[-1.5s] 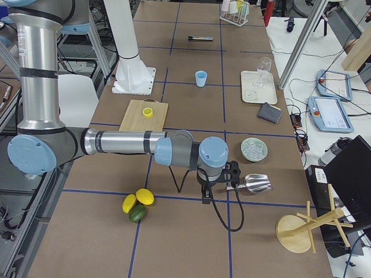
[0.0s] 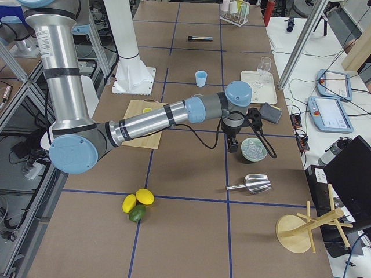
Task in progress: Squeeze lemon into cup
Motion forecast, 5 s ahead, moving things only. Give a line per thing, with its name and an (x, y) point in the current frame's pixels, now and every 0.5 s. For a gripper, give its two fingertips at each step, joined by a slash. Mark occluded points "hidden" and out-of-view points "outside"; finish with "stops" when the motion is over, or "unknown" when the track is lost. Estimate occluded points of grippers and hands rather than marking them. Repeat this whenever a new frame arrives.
robot's left gripper: outside/(217, 2) (220, 2)/(218, 7) (218, 10)/(216, 14) stops
robot's right gripper: (226, 134)/(230, 152) (216, 109)/(218, 124) (200, 94)/(199, 108) (182, 93)/(180, 105) (166, 95)/(163, 106) (157, 99)/(155, 110) (154, 104)/(152, 115) (153, 108)/(151, 119) (152, 108)/(150, 119) (150, 107)/(147, 118) (149, 106)/(147, 117)

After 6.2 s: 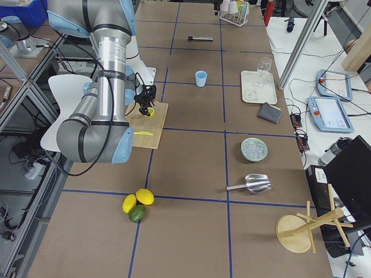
yellow lemon slice: (150, 111) (151, 110) (151, 110) (152, 109) (163, 96) (175, 83) (187, 69) (195, 65) (200, 67) (203, 69) (203, 72)
robot's right gripper: (151, 109)/(149, 116) (151, 107)/(150, 112) (151, 108)/(151, 111) (151, 110)/(151, 111) (156, 101)/(156, 102) (172, 88)/(171, 89) (189, 67)/(189, 68) (197, 64)/(196, 64) (203, 65)/(203, 65) (206, 68)/(206, 68) (205, 70)/(205, 71)

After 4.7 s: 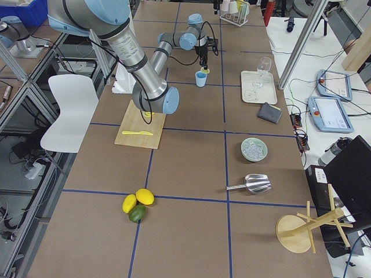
robot's left gripper: (217, 10)/(215, 14) (217, 10)/(215, 14) (218, 10)/(215, 14) (218, 10)/(216, 15) (215, 20)/(214, 24) (212, 26)/(211, 32) (210, 30)/(210, 36) (209, 34)/(209, 39) (209, 35)/(209, 40) stops
robot's right gripper: (206, 69)/(206, 70) (204, 71)/(203, 72) (203, 71)/(203, 73) (207, 66)/(205, 74) (211, 72)/(211, 82) (216, 93)/(219, 104) (217, 101)/(220, 115) stops

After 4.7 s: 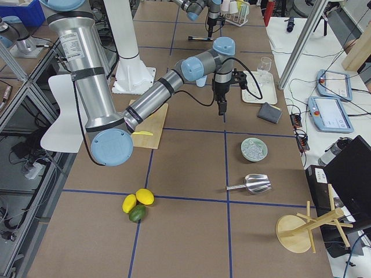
metal muddler with black tip: (201, 39) (201, 39) (205, 34) (211, 29) (216, 24) (224, 19) (226, 21) (221, 28) (215, 37) (210, 49) (209, 57)
robot's left gripper: (208, 36)/(208, 40) (208, 37)/(208, 41) (209, 38)/(209, 39) (213, 31)/(213, 33) (225, 19)/(224, 21) (234, 14)/(233, 15) (237, 8)/(235, 9) (230, 14)/(228, 15) (219, 27)/(217, 29) (214, 40)/(212, 42) (213, 47)/(211, 49)
robot's right gripper: (217, 101)/(221, 115) (217, 101)/(221, 114) (217, 100)/(221, 114) (217, 100)/(221, 114) (218, 100)/(221, 114) (219, 101)/(221, 116) (225, 111)/(226, 125) (225, 134)/(226, 153) (218, 152)/(219, 172) (215, 155)/(215, 176) (215, 155)/(215, 175)

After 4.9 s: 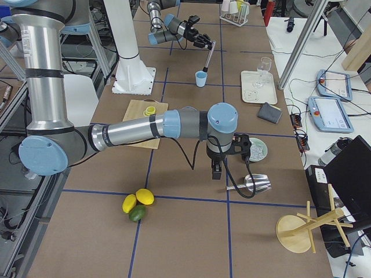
metal muddler with black tip: (209, 57) (208, 59) (206, 62) (206, 63) (205, 63) (205, 63) (209, 53) (212, 44) (215, 35) (208, 23) (201, 13)
robot's left gripper: (213, 47)/(211, 49) (210, 51)/(208, 53) (210, 53)/(208, 55) (210, 55)/(208, 57) (209, 58)/(207, 60) (209, 54)/(207, 56) (210, 41)/(207, 43) (215, 32)/(212, 34) (220, 25)/(217, 27) (218, 13)/(215, 14) (207, 11)/(206, 11)
robot's right gripper: (215, 155)/(215, 175) (216, 154)/(216, 175) (216, 153)/(217, 174) (217, 152)/(217, 173) (217, 152)/(218, 173) (216, 153)/(217, 174) (209, 162)/(209, 183) (204, 170)/(203, 191) (205, 170)/(204, 191) (205, 169)/(204, 190) (207, 168)/(206, 189)

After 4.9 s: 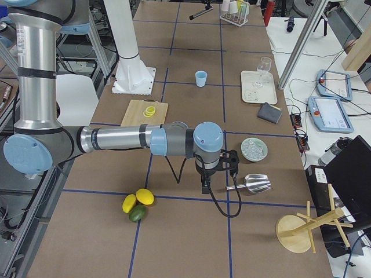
metal muddler with black tip: (201, 13) (196, 15) (197, 21) (199, 27) (200, 34) (201, 36) stops
robot's left gripper: (208, 10)/(206, 11) (204, 15)/(203, 15) (199, 25)/(199, 26) (204, 31)/(204, 32) (208, 35)/(207, 36) (208, 35)/(208, 37) (209, 32)/(208, 37) (215, 18)/(214, 23) outside outside outside

